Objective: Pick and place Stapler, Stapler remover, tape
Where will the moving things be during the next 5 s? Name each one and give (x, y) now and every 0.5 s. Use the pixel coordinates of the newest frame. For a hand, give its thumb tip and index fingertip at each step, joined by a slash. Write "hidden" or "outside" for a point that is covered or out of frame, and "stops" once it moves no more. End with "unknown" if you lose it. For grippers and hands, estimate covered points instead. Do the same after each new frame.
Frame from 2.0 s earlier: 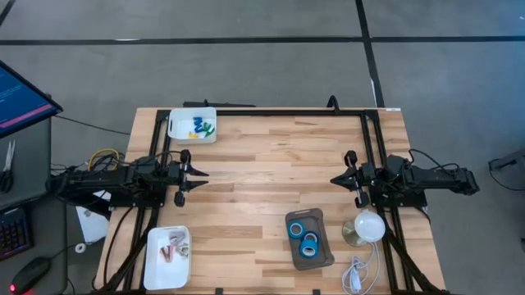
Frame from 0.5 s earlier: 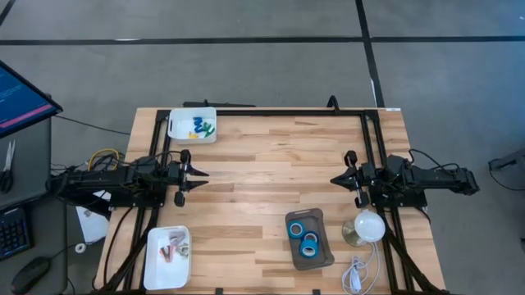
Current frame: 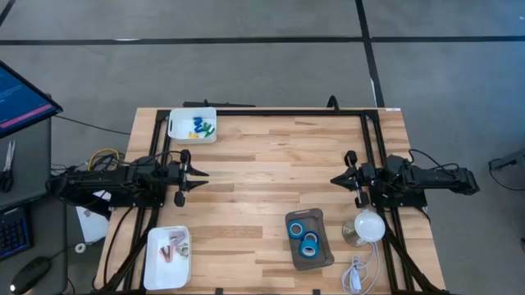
human hand: outside outside outside outside outside outside outside (33, 293)/(25, 284) (44, 284)/(36, 270) (44, 275)/(37, 263) (40, 278)/(35, 265)

